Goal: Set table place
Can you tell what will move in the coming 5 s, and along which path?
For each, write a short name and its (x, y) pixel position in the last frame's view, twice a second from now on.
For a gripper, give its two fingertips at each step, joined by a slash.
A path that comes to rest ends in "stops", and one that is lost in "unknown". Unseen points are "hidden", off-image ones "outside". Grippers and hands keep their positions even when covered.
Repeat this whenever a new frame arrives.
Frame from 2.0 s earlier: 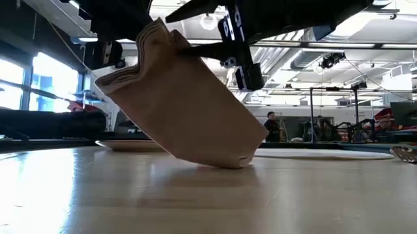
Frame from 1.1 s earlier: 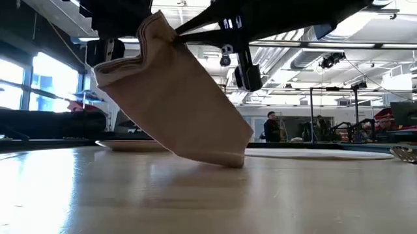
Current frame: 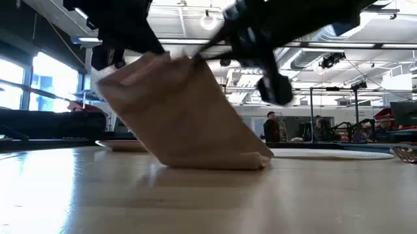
pink cloth napkin: (182, 117) (174, 102) (165, 93) (180, 91) (175, 98) (178, 87) (205, 44) (213, 35) (220, 98) (240, 136) (251, 155)
left gripper: (165, 54)/(161, 56) (169, 16)/(166, 16) outside outside outside outside outside outside outside (194, 23)/(190, 25) (204, 44)/(200, 45)
right gripper: (194, 55)/(195, 59) (241, 66)/(245, 70) outside outside outside outside (206, 34)/(209, 36) outside outside (297, 80)/(302, 81) (355, 92)/(361, 92)

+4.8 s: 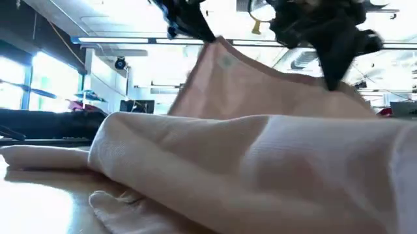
pink cloth napkin: (251, 150) (251, 162) (251, 164) (251, 164) (249, 165) (249, 165) (250, 162) (253, 158) (257, 155) stops
left gripper: (216, 40)/(212, 42) (186, 51)/(182, 49) (88, 114)/(81, 114) (59, 150)/(50, 148) (57, 147)/(42, 144) (74, 124)/(65, 122) (86, 113)/(80, 112) (86, 123)/(75, 121) (79, 141)/(59, 137) (76, 149)/(53, 153) (75, 149)/(65, 150)
right gripper: (329, 90)/(334, 90) (394, 96)/(402, 96) (365, 77)/(373, 76) (290, 77)/(297, 77) (251, 98)/(257, 99) (258, 125)/(271, 127) (248, 115)/(258, 116) (238, 101)/(243, 101) (235, 99)/(240, 100) (235, 99)/(240, 100) (241, 93)/(246, 94)

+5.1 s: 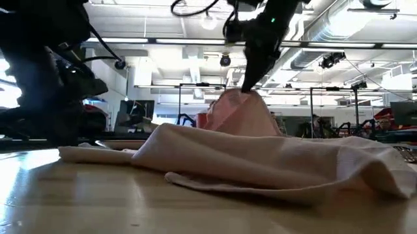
pink cloth napkin: (257, 153) (257, 114) (205, 83) (202, 125) (195, 155) (195, 159) (195, 159) (195, 159) (195, 159) (197, 157) (197, 148)
left gripper: (76, 148)/(68, 149) outside outside (125, 35)/(120, 36) (127, 76)/(123, 78) (130, 84)/(125, 86) (130, 86)/(126, 87) (131, 85)/(126, 86) (132, 85)/(127, 86) (134, 82)/(130, 83) (128, 61)/(124, 63)
right gripper: (242, 92)/(248, 92) outside outside (300, 66)/(306, 67) (300, 111)/(305, 112) (298, 120)/(304, 121) (266, 142)/(280, 142) (267, 146)/(281, 147) (270, 146)/(277, 146) (270, 132)/(274, 133) (283, 105)/(287, 106)

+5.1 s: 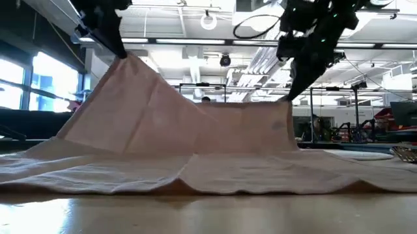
pink cloth napkin: (197, 146) (199, 144) (201, 142) (202, 143) (204, 157) (206, 166) (208, 173) stops
left gripper: (126, 57)/(122, 58) (81, 51)/(78, 53) (36, 46)/(35, 48) (0, 42)/(0, 44) outside outside outside (0, 142)/(0, 139) (0, 149)/(0, 146) (0, 156)/(0, 153) (0, 164)/(0, 163)
right gripper: (287, 99)/(291, 101) (333, 103)/(336, 105) (380, 107)/(381, 109) (416, 113)/(416, 115) (416, 128)/(416, 129) (416, 138)/(416, 139) (416, 145)/(416, 145) (414, 151)/(416, 152) (407, 154)/(416, 157) (401, 158)/(416, 162) (348, 150)/(362, 154)

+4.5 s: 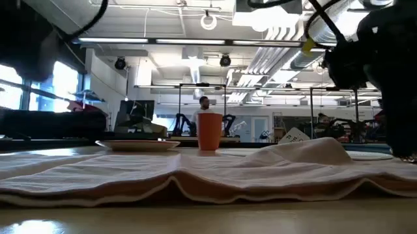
pink cloth napkin: (208, 173) (207, 175) (205, 177) (212, 182) (212, 182) (221, 177) (230, 173) (238, 169) (238, 166) (238, 164) (246, 157)
left gripper: (0, 156)/(0, 153) (0, 164)/(0, 163) (0, 172)/(0, 172) (0, 162)/(0, 161) (0, 110)/(0, 104) (74, 93)/(72, 89) (148, 75)/(144, 75) (215, 63)/(209, 66) (250, 75)/(245, 79) (284, 87)/(281, 93) (291, 80)/(288, 86)
right gripper: (401, 158)/(416, 162) (348, 150)/(362, 154) (295, 142)/(306, 146) (336, 150)/(345, 150) (339, 143)/(358, 142) (318, 124)/(333, 124) (297, 105)/(307, 106) (280, 89)/(287, 91) (281, 88)/(287, 90) (281, 87)/(288, 89) (309, 83)/(315, 84)

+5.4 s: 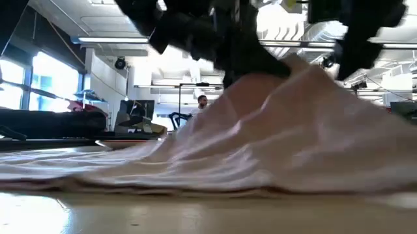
pink cloth napkin: (254, 150) (264, 133) (241, 120) (218, 98) (244, 75) (251, 75) (277, 79) (277, 84) (280, 110) (255, 133) (251, 141)
left gripper: (291, 70)/(287, 77) (299, 44)/(296, 49) (283, 16)/(280, 22) (268, 0)/(264, 1) outside outside (238, 0)/(233, 0) (197, 8)/(194, 15) (199, 47)/(195, 53) (212, 99)/(208, 103) (207, 120)/(203, 124)
right gripper: (337, 79)/(343, 80) (349, 111)/(356, 112) (334, 114)/(341, 115) (283, 56)/(289, 58) (277, 6)/(281, 7) outside outside outside (328, 74)/(337, 75) (276, 110)/(280, 111) (269, 120)/(274, 121)

